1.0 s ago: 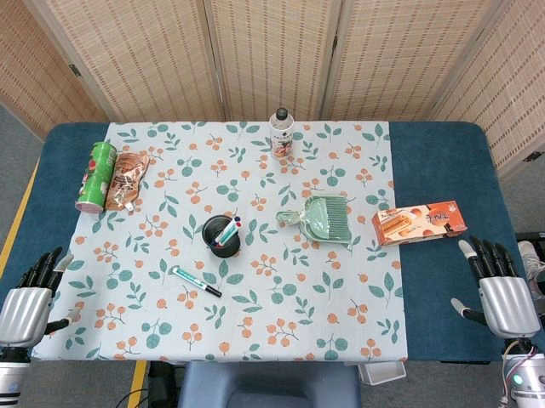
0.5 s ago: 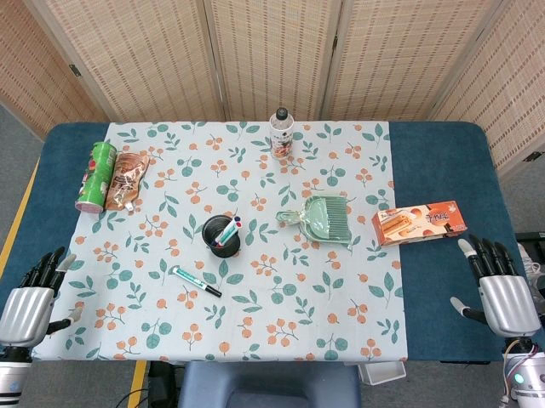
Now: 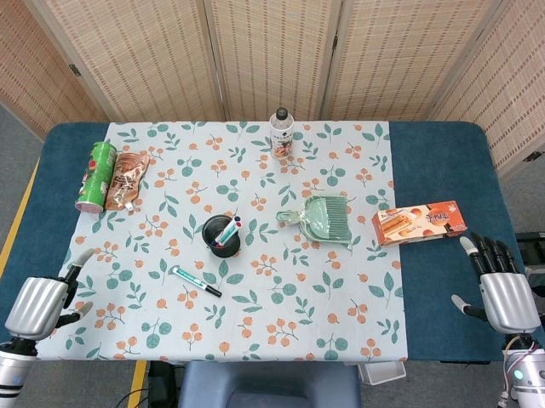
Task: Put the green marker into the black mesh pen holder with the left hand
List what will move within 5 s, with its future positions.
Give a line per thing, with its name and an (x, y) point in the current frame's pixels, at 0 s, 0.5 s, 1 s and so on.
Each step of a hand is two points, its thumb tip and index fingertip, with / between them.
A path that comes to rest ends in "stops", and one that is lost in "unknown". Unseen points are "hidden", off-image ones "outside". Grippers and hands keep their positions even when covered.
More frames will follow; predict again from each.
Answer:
green marker with black cap: (197, 281) (197, 281) (197, 281) (197, 281) (197, 281) (197, 281) (194, 286) (190, 280) (181, 238) (204, 214) (225, 210)
left robot hand: (91, 303)/(93, 250) (132, 306)/(147, 271) (165, 302)/(184, 275) (186, 303)/(207, 279) (195, 294)/(212, 270) (194, 294)/(210, 273) (194, 293)/(199, 281) (190, 287)/(193, 275) (192, 241)/(186, 233) (213, 216)/(206, 210) (234, 212)/(228, 207)
right robot hand: (452, 296)/(462, 238) (447, 295)/(452, 238) (443, 294)/(447, 237) (442, 294)/(445, 237) (445, 292)/(448, 235) (446, 292)/(449, 235) (447, 292)/(450, 235) (445, 292)/(448, 235) (444, 293)/(446, 235) (449, 292)/(454, 234) (454, 296)/(460, 236)

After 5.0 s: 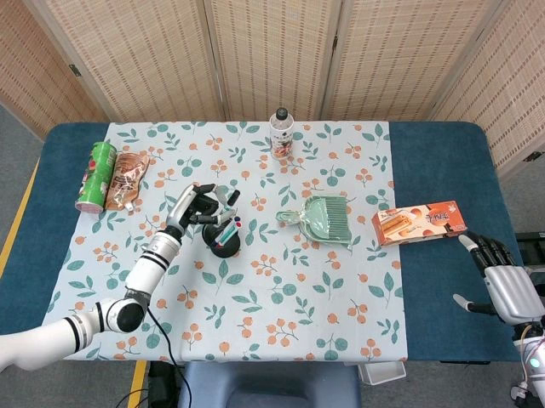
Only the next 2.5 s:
green marker with black cap: (225, 210) (221, 220) (222, 231) stops
left robot hand: (234, 212)/(228, 207) (231, 219)/(221, 213) (228, 233)/(227, 206) (212, 243)/(205, 187) (120, 270)/(117, 217) (59, 293)/(49, 244)
right robot hand: (454, 296)/(460, 236) (454, 300)/(460, 241) (454, 302)/(460, 242) (456, 302)/(465, 242) (481, 294)/(500, 236) (490, 295)/(517, 239)

